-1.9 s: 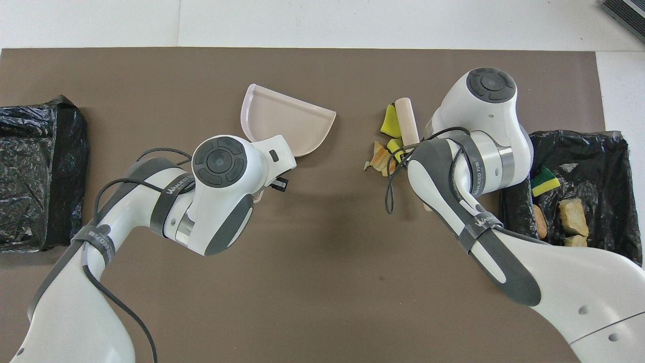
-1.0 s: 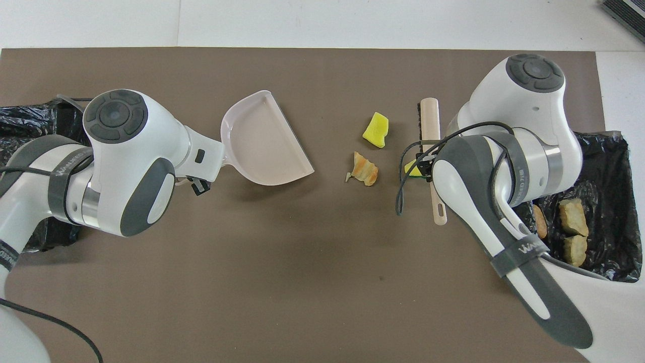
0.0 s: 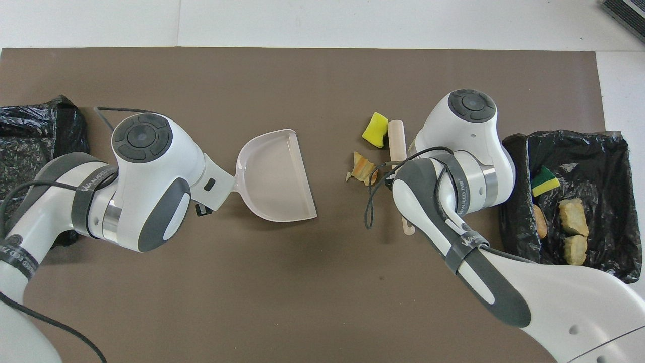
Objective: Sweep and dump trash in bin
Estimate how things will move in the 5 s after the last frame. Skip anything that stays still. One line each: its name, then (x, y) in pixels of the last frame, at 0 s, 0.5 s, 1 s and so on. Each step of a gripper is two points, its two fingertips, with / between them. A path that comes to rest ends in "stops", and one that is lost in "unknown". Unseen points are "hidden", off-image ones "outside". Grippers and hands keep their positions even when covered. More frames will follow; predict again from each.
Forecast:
beige dustpan: (267, 178) (267, 180) (270, 181) (274, 179) (274, 179) (274, 180) (274, 180) (276, 176) (284, 167) (300, 171) (317, 175)
beige hand brush: (401, 174) (338, 195) (325, 192) (384, 185) (399, 195) (372, 201) (395, 181) (410, 185) (389, 192) (393, 188) (399, 204)
yellow sponge piece: (376, 129) (313, 148) (292, 152) (295, 149) (295, 150) (295, 150) (295, 151) (297, 145) (302, 134) (318, 139) (334, 141)
croissant piece: (363, 169) (310, 181) (291, 183) (296, 183) (297, 184) (297, 184) (297, 185) (299, 180) (307, 170) (323, 175) (340, 177)
green and yellow sponge: (395, 173) (323, 193) (311, 194) (373, 185) (399, 188) hidden (377, 187) (401, 187) hidden (376, 193) (382, 207)
robot's left gripper: (209, 195)/(207, 182) (210, 196)/(208, 184) (215, 197)/(213, 185) (218, 195)/(216, 183) (218, 195)/(216, 183) (218, 196)/(216, 184) (218, 197)/(216, 185) (218, 193)/(216, 181) (223, 187)/(220, 174) (241, 193)/(238, 180) (260, 197)/(256, 184)
robot's right gripper: (409, 191)/(399, 192) (341, 215)/(331, 215) (320, 210)/(310, 208) (405, 204)/(393, 206) (411, 211)/(401, 214) (370, 224)/(361, 224) (401, 200)/(392, 198) (421, 205)/(411, 205) (385, 215)/(376, 214) (395, 209)/(387, 206) (403, 223)/(395, 221)

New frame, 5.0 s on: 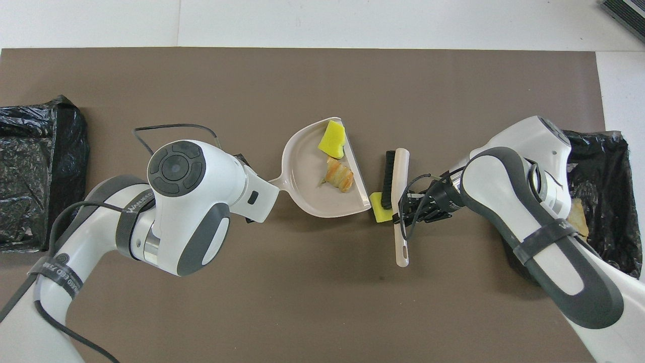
beige dustpan: (315, 173) (334, 194) (338, 202) (336, 206) (332, 209) (314, 207) (308, 207) (307, 207) (298, 202) (284, 193) (244, 168)
beige hand brush: (399, 204) (401, 206) (401, 206) (408, 205) (430, 201) (425, 217) (390, 233) (362, 230) (364, 229) (402, 233) (442, 235)
yellow sponge piece: (333, 139) (350, 160) (352, 170) (351, 173) (347, 176) (333, 175) (329, 174) (329, 175) (320, 171) (305, 163) (258, 140)
croissant piece: (339, 175) (354, 196) (357, 204) (356, 207) (352, 210) (337, 210) (332, 210) (314, 210) (301, 205) (286, 197) (245, 174)
green and yellow sponge: (382, 207) (387, 208) (388, 211) (386, 214) (381, 218) (361, 221) (357, 222) (336, 215) (331, 211) (317, 202) (277, 177)
robot's left gripper: (258, 196)/(255, 184) (278, 214)/(275, 202) (282, 224)/(279, 212) (282, 224)/(279, 212) (276, 227)/(273, 215) (260, 225)/(258, 212) (252, 224)/(250, 212) (252, 223)/(250, 211) (243, 218)/(241, 206) (227, 211)/(225, 198) (178, 185)/(176, 172)
robot's right gripper: (403, 222)/(395, 220) (405, 225)/(397, 223) (405, 226)/(397, 224) (405, 225)/(397, 223) (428, 222)/(420, 221) (440, 235)/(431, 236) (400, 251)/(390, 253) (365, 251)/(355, 251) (372, 249)/(362, 250) (421, 251)/(410, 253) (455, 257)/(443, 258)

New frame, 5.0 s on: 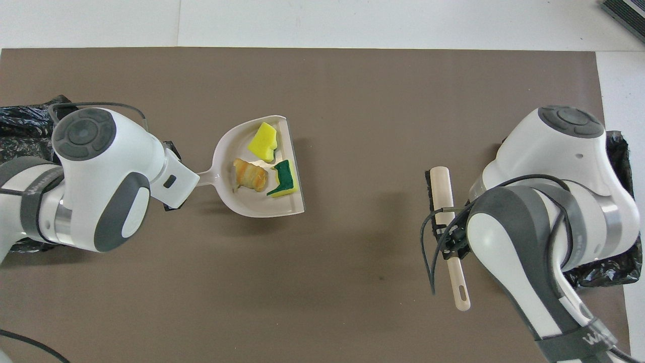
beige dustpan: (249, 169) (182, 152) (94, 159) (21, 168) (2, 177) (0, 182) hidden hidden (10, 159) (57, 140) (126, 127)
beige hand brush: (447, 233) (370, 261) (338, 284) (330, 290) stops
yellow sponge piece: (263, 141) (193, 123) (106, 130) (23, 141) hidden (7, 150) (9, 152) (10, 153) (10, 153) hidden (10, 153)
croissant piece: (250, 175) (181, 158) (96, 165) (19, 178) hidden (0, 184) (1, 185) (1, 186) (1, 186) hidden (1, 186)
green and yellow sponge: (282, 178) (215, 162) (130, 170) (49, 180) (7, 187) (11, 190) (18, 193) stops
robot's left gripper: (183, 187)/(181, 174) (111, 166)/(109, 152) (18, 177)/(17, 163) outside outside outside outside outside outside outside (80, 173)/(69, 164)
robot's right gripper: (457, 255)/(445, 255) (377, 284)/(365, 283) (332, 300)/(321, 300) (340, 304)/(330, 304) (337, 303)/(325, 302) (350, 284)/(312, 282) (410, 215)/(372, 211) (493, 165)/(450, 156) (561, 166)/(508, 152) (606, 183)/(551, 164) (632, 184)/(576, 174)

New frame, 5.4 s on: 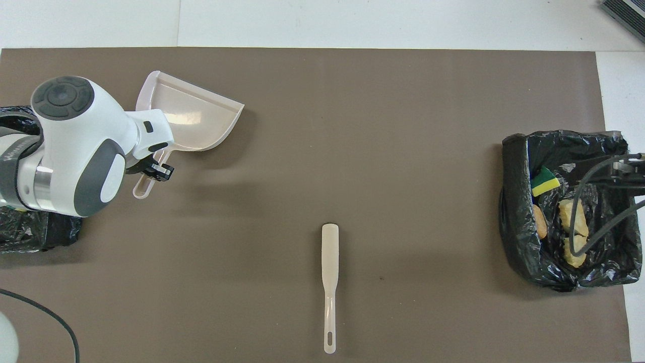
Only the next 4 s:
beige dustpan: (184, 121) (248, 128) (294, 131) (305, 133) stops
robot's left gripper: (156, 174)/(144, 169) (239, 185)/(226, 183) (294, 178)/(281, 177) (307, 174)/(288, 174) (275, 153)/(234, 159) (194, 130)/(150, 135) (116, 139)/(70, 138) (88, 168)/(39, 164) (66, 172)/(11, 166)

